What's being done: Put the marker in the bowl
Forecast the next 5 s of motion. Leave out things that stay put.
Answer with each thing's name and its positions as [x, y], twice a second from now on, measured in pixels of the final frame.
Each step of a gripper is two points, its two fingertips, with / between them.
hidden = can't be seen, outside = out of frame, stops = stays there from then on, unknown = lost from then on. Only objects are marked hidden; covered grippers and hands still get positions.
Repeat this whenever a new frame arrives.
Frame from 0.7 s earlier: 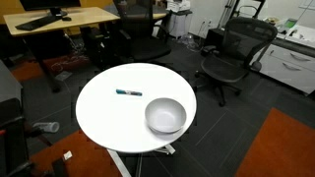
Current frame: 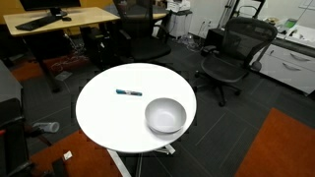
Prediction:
gripper: outside [33, 25]/[29, 21] [75, 53]/[76, 43] [97, 71]/[99, 58] [111, 77]/[114, 65] [119, 84]/[122, 72] [124, 90]/[128, 78] [126, 95]/[130, 83] [128, 97]/[132, 86] [131, 95]/[132, 91] [131, 93]/[132, 91]

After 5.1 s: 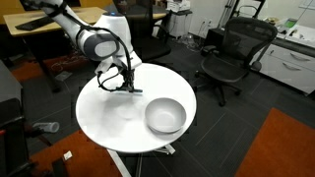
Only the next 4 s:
teal marker: [129, 90] [135, 76] [145, 73] [156, 71] [156, 84] [160, 96] [164, 107] [164, 120] [164, 118]
gripper: [132, 92]/[132, 89] [137, 77]/[138, 75] [154, 69]/[154, 67] [160, 72]/[160, 69] [159, 87]/[160, 84] [162, 100]/[163, 96] [169, 104]/[169, 101] [171, 110]/[173, 98] [171, 110]/[175, 92]

